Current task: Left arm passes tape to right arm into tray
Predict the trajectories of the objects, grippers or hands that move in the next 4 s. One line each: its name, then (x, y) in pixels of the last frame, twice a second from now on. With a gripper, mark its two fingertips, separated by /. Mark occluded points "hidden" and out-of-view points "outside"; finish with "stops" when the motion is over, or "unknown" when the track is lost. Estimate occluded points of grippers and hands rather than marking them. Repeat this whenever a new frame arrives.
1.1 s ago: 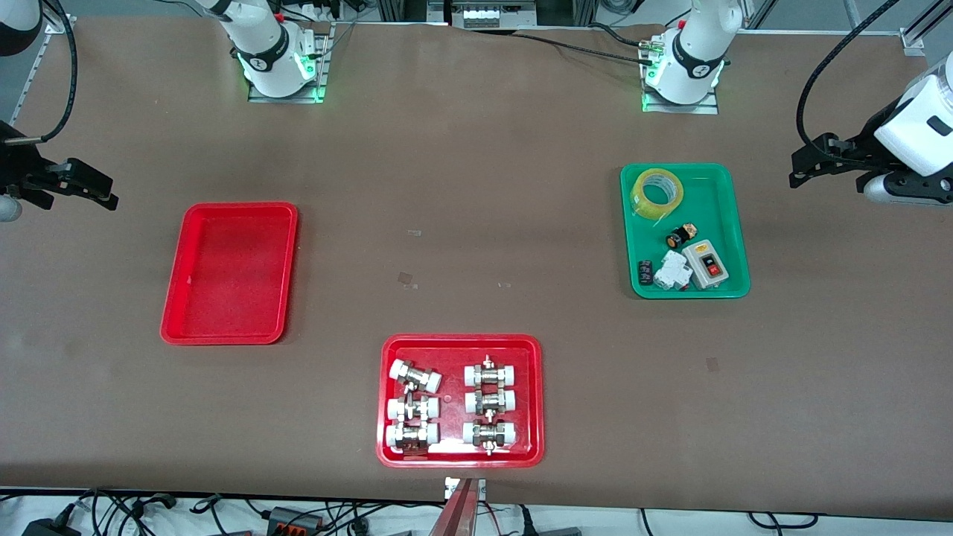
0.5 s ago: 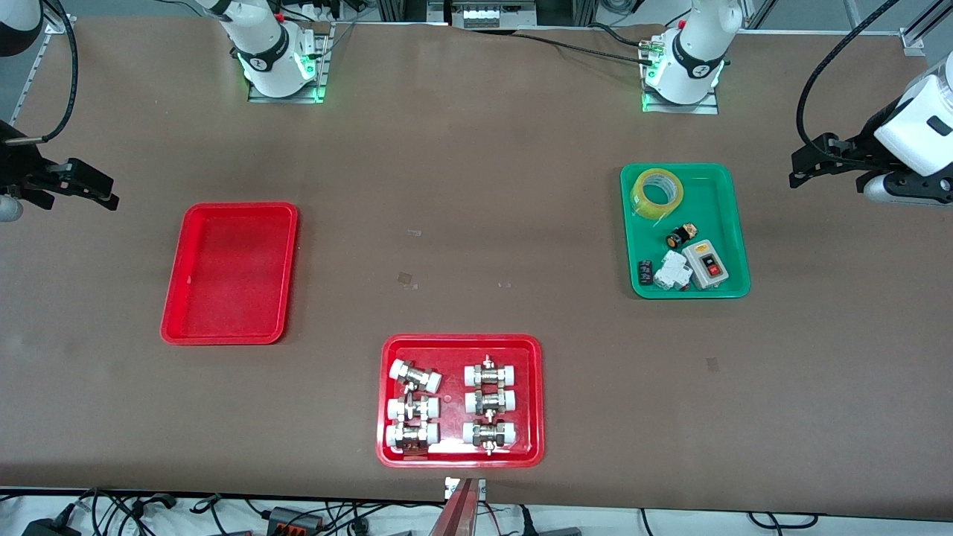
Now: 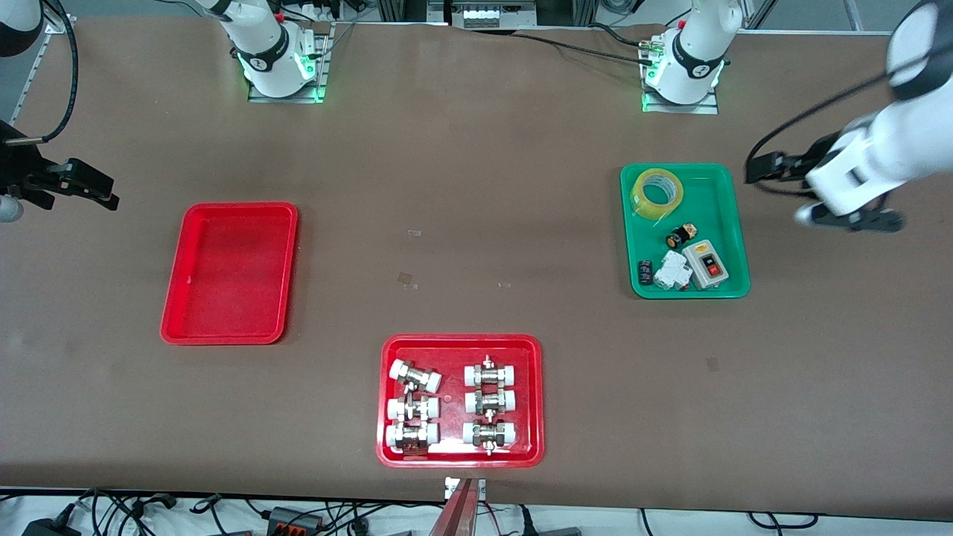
yellow tape roll: (657, 192) (657, 192) (657, 192) (656, 192) (654, 193) (646, 199) (547, 161) (457, 137) (445, 149)
robot's left gripper: (747, 178)/(799, 183) (684, 191)/(723, 192) (664, 186)/(698, 184) (667, 186)/(680, 184) (670, 187)/(678, 187) (675, 199)/(684, 199) (564, 149)/(574, 150) (468, 131)/(478, 131) (468, 142)/(477, 141)
robot's right gripper: (53, 204)/(113, 205) (53, 204)/(113, 205) (53, 204)/(113, 205) (53, 204)/(113, 205) (53, 204)/(113, 205) (61, 204)/(121, 204) (77, 203)/(135, 201) (170, 204)/(221, 192) (285, 178)/(318, 153)

